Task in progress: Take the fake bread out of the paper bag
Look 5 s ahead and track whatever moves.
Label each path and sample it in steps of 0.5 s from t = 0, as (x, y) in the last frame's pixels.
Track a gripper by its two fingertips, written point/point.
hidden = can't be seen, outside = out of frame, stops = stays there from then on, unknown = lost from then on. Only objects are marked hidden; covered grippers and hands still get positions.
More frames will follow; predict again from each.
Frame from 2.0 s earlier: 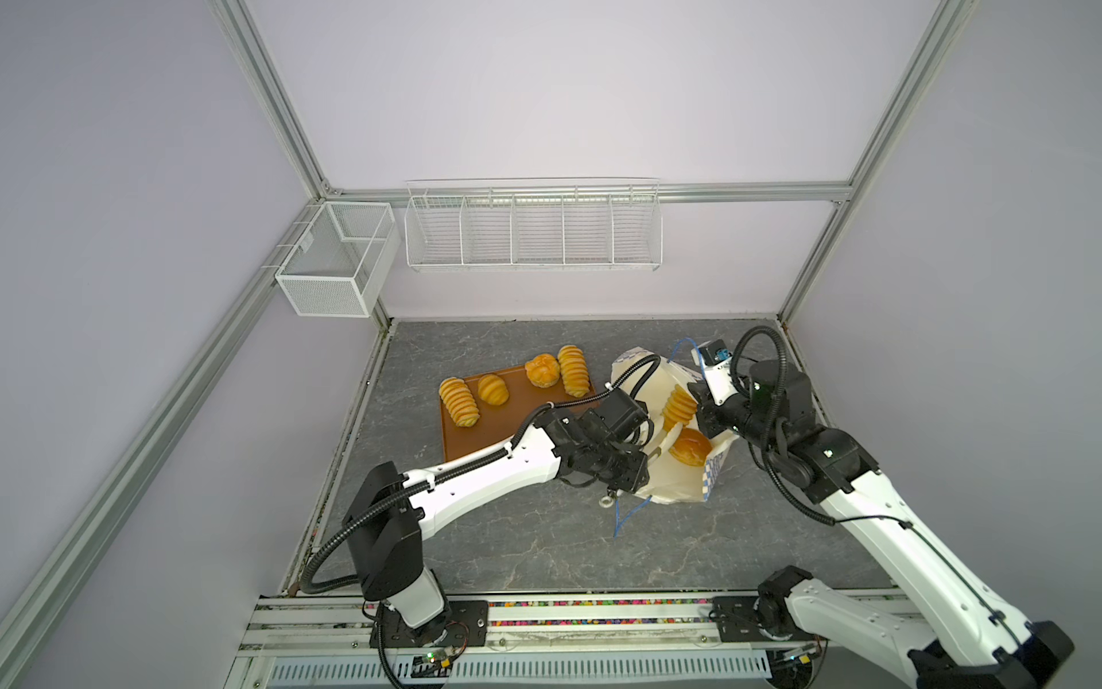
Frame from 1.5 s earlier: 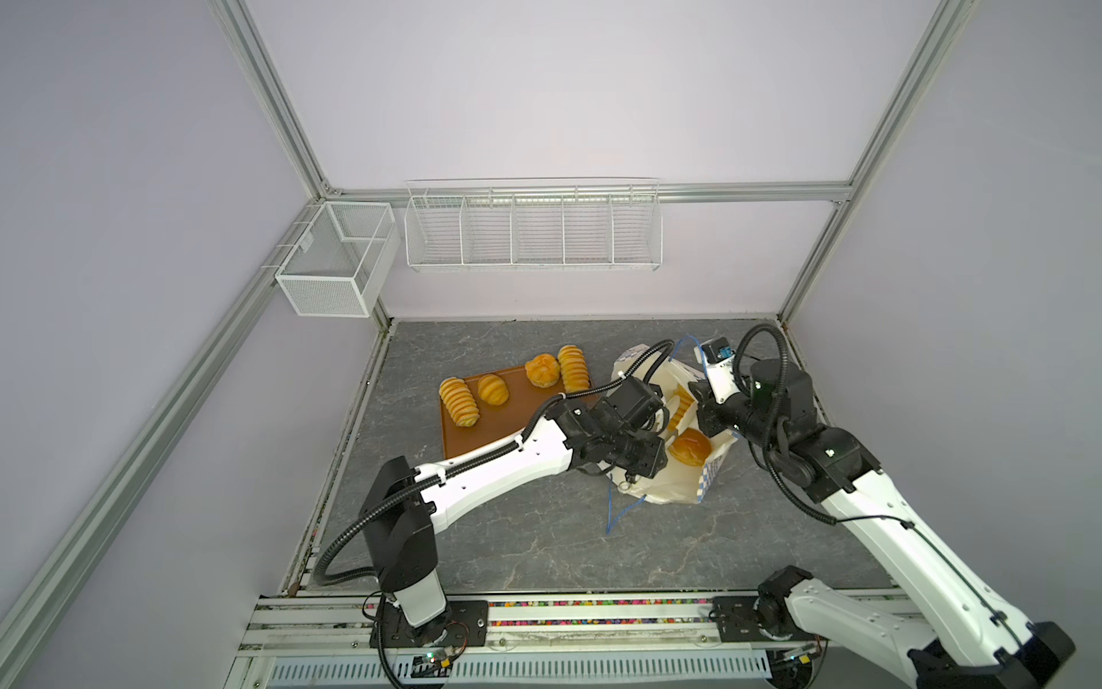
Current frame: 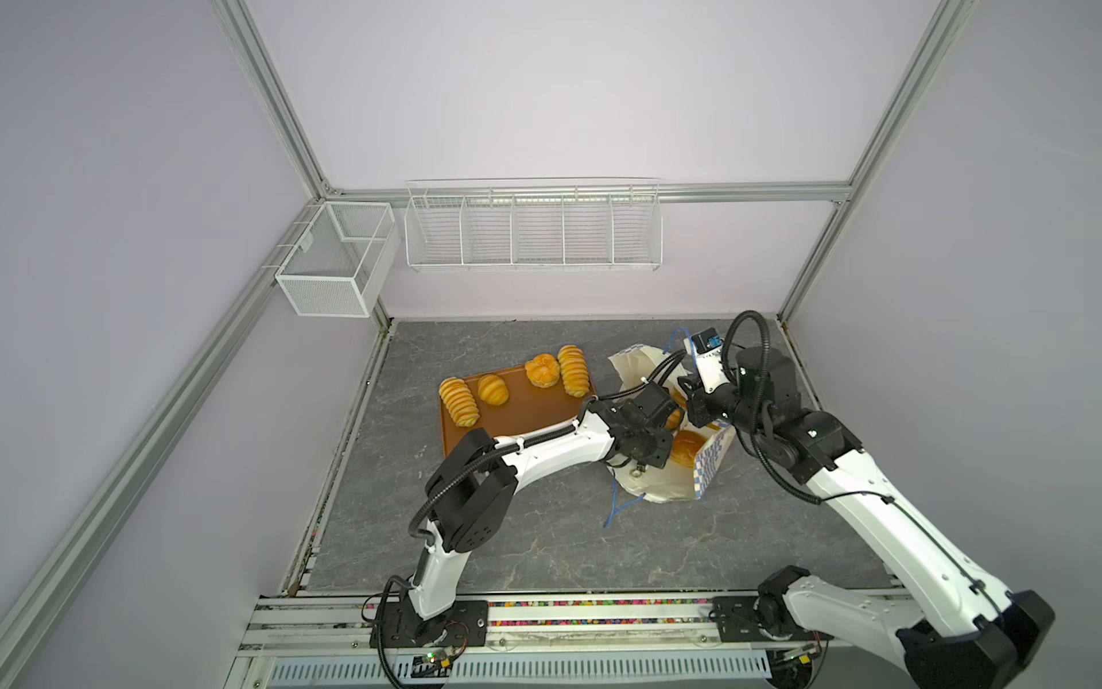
paper bag: (670, 424) (666, 422) (661, 417) (665, 419) (665, 419) (666, 411) (666, 405) (664, 397) stops
long ridged bread: (677, 410) (673, 403) (673, 407) (673, 405) (667, 402) (666, 404) (654, 408) (642, 374) (596, 356) (517, 379) (519, 394)
white-tipped tongs: (659, 436) (654, 441) (653, 434) (650, 432) (645, 429) (637, 439) (622, 447) (605, 423) (564, 404) (501, 412) (510, 409)
robot's left gripper: (649, 449)/(668, 456) (641, 457)/(659, 463) (642, 448)/(661, 453) (643, 447)/(655, 451) (637, 446)/(648, 449) (629, 459)/(640, 462) (613, 470)/(624, 473) (606, 449)/(617, 453) (548, 418)/(559, 420) (487, 431)/(498, 430) (509, 436)/(519, 433)
robot's right gripper: (679, 380)/(680, 379) (677, 375)/(679, 374) (673, 376)/(674, 376) (675, 373)/(676, 373) (674, 374)/(675, 373) (677, 372)/(678, 371) (681, 369)/(682, 369) (691, 366)/(693, 366) stops

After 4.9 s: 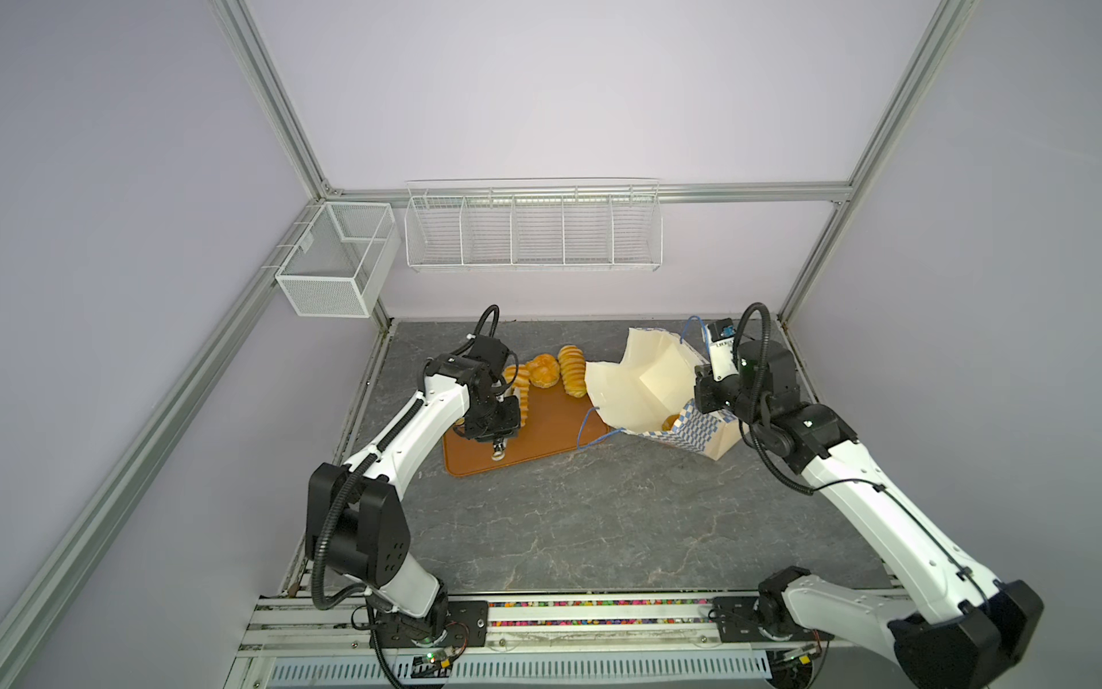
white-tipped tongs: (508, 412) (515, 403) (515, 400) (517, 401) (513, 393) (489, 386) (491, 388) (495, 390) (492, 390) (499, 379) (556, 375)
robot's left gripper: (505, 438)/(515, 435) (515, 432)/(524, 428) (517, 425)/(526, 420) (514, 428)/(529, 421) (512, 423)/(528, 416) (500, 414)/(509, 409) (501, 415)/(509, 411) (504, 417)/(512, 413) (503, 421)/(511, 417) (495, 407)/(503, 404) (550, 390)/(559, 392)
robot's right gripper: (697, 369)/(698, 368) (699, 370)/(700, 369) (701, 369)/(702, 368) (700, 369)/(701, 369) (700, 369)/(701, 369) (700, 369)/(702, 369) (700, 369)/(702, 369) (699, 369)/(700, 368) (698, 369)/(699, 369) (703, 361)/(704, 361) (690, 344)/(691, 343)

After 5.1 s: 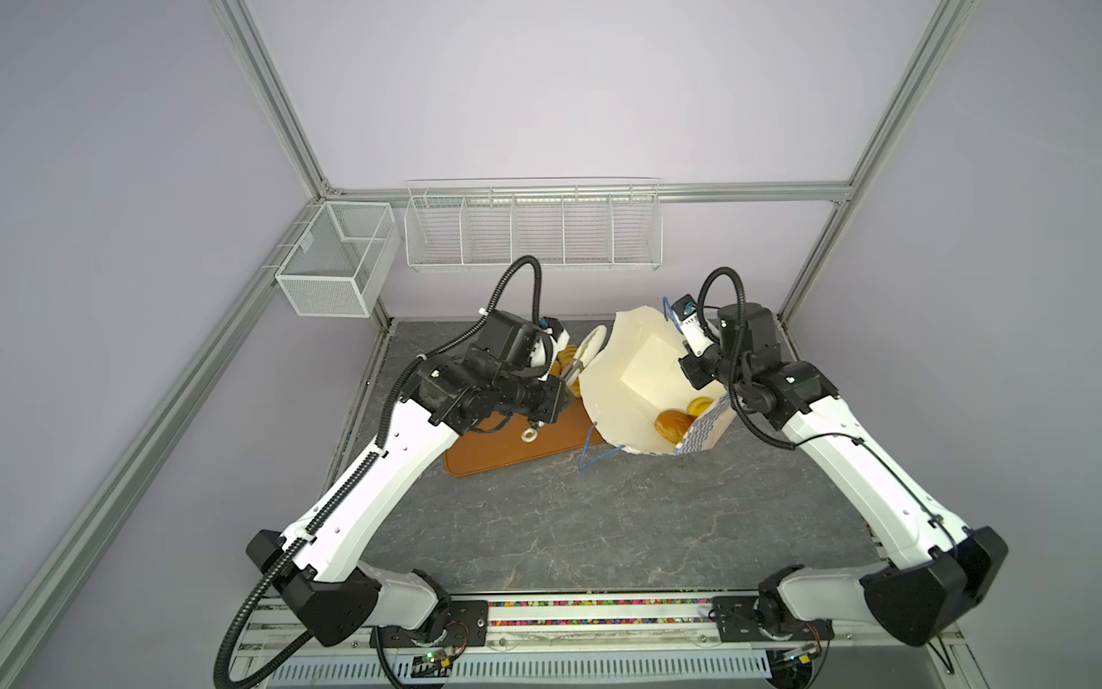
paper bag: (658, 384) (657, 387) (651, 405) stops
white-tipped tongs: (567, 376) (613, 439) (636, 459) (624, 443) (629, 443) (641, 448) (645, 450) (644, 442) stops
robot's left gripper: (562, 397)/(572, 400) (608, 458)/(617, 462) (631, 484)/(641, 488) (612, 468)/(622, 472) (630, 454)/(640, 457) (641, 463)/(650, 465) (643, 471)/(652, 473) (624, 460)/(639, 469) (617, 454)/(633, 464) (618, 453)/(635, 463) (625, 457)/(638, 466)
robot's right gripper: (686, 344)/(687, 343) (683, 343)/(684, 342) (671, 374)/(672, 373) (668, 377)/(670, 376) (665, 366)/(666, 365) (656, 362)/(658, 361) (661, 374)/(662, 373) (664, 381)/(665, 379) stops

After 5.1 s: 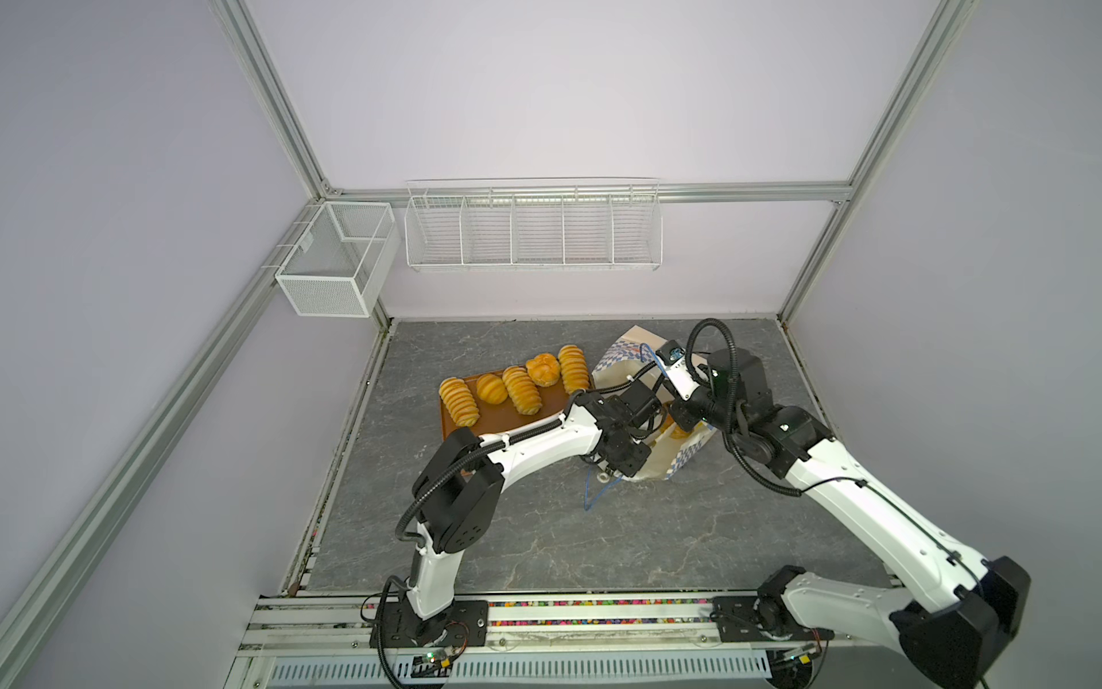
round brown bun: (673, 422) (675, 428) (674, 430) (673, 431) (673, 431) (673, 427) (672, 423) (663, 424) (649, 418) (644, 404) (610, 394)
white-tipped tongs: (641, 438) (636, 442) (637, 447) (641, 447) (645, 445) (649, 441) (646, 437) (632, 439) (615, 442) (604, 437) (573, 435)
robot's left gripper: (625, 458)/(637, 467) (614, 458)/(630, 470) (617, 462)/(632, 475) (617, 462)/(633, 476) (618, 464)/(636, 478) (627, 460)/(645, 472) (630, 462)/(641, 470) (615, 461)/(625, 468) (598, 461)/(607, 468) (590, 453)/(599, 460) (561, 452)/(571, 460)

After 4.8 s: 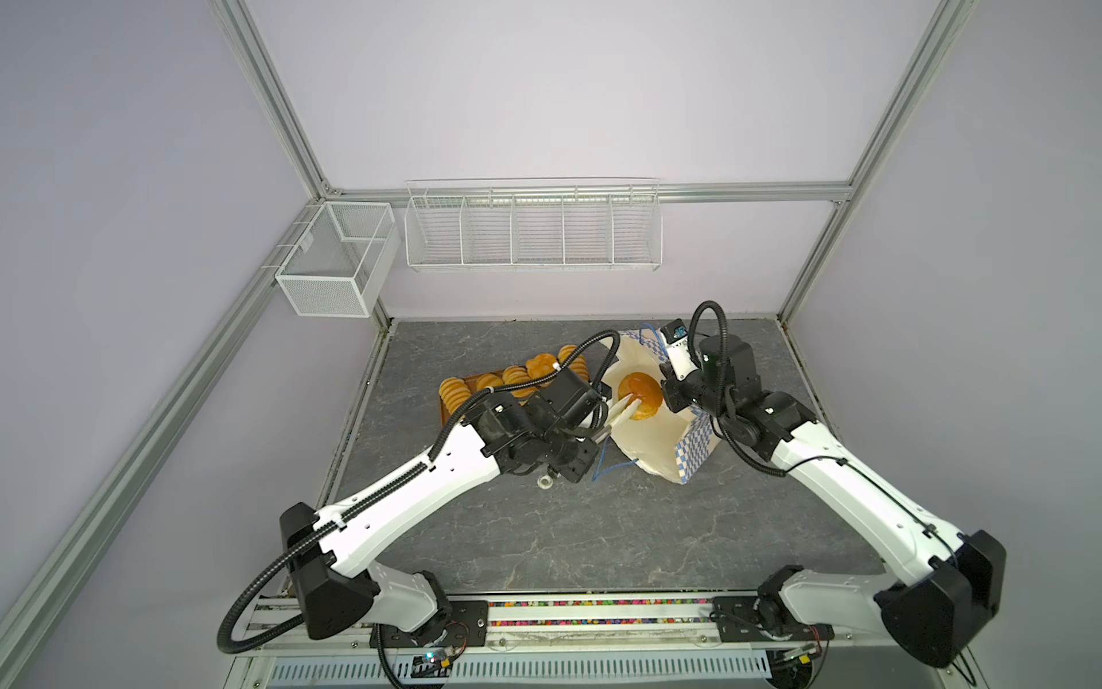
paper bag: (661, 403) (662, 398) (663, 393) (661, 395) (659, 396) (658, 398) (656, 399) (648, 389) (640, 372) (638, 363) (646, 368)
round brown bun: (639, 396) (566, 392) (492, 388) (485, 412) (479, 433) (481, 435) (485, 436) (486, 436) hidden hidden hidden
yellow bread: hidden hidden hidden hidden hidden hidden hidden (689, 415) (673, 413) (666, 412) (680, 407)
white-tipped tongs: (596, 434) (539, 438) (482, 441) (480, 453) (479, 464) (476, 464) (475, 461) (483, 438) (523, 409) (562, 392) (594, 391)
robot's left gripper: (579, 450)/(588, 458) (537, 447)/(548, 455) (477, 463)/(488, 463) (480, 490)/(491, 486) (477, 493)/(487, 489) (470, 497)/(488, 490) (469, 492)/(487, 484) (482, 465)/(492, 461) (534, 418)/(544, 419) (562, 414)/(572, 418) (587, 405)/(597, 409)
robot's right gripper: (662, 367)/(663, 366) (667, 361)/(669, 361) (666, 361)/(667, 361) (668, 360)/(670, 359) (668, 361)/(669, 360) (668, 361)/(669, 360) (669, 360)/(670, 359) (671, 352)/(672, 351) (668, 337)/(669, 336) (669, 331)/(671, 330) (681, 324)/(682, 323)

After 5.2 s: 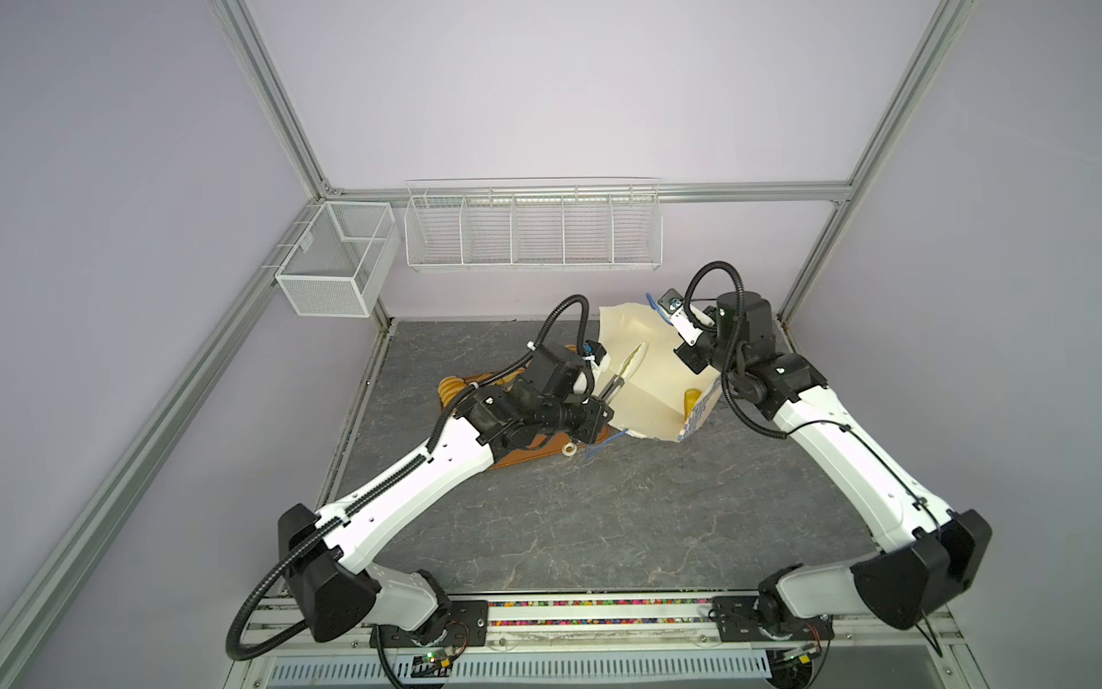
paper bag: (653, 372) (654, 399) (656, 409) (658, 413) (661, 416) (663, 415) (664, 416) (662, 421) stops
yellow bread: (692, 403) (697, 415) hidden hidden hidden hidden hidden (704, 434) (697, 438) hidden (694, 441)
white-tipped tongs: (610, 393) (643, 444) (635, 468) (638, 474) (645, 479) (641, 473) (646, 459) (660, 453) (661, 460) (664, 458) (658, 451)
robot's left gripper: (602, 411)/(611, 415) (634, 461)/(643, 467) (623, 490)/(631, 495) (634, 488)/(643, 492) (644, 503)/(652, 508) (632, 492)/(641, 497) (642, 472)/(652, 474) (658, 474)/(666, 474) (666, 479)/(674, 479) (663, 478)/(674, 477) (656, 467)/(670, 465)
robot's right gripper: (680, 324)/(681, 323) (672, 360)/(673, 358) (679, 380)/(680, 379) (674, 367)/(675, 366) (682, 383)/(683, 382) (678, 388)/(679, 387) (677, 387)/(679, 386) (676, 378)/(677, 377) (671, 382)/(672, 380) (680, 397)/(682, 396) (682, 395)/(683, 393)

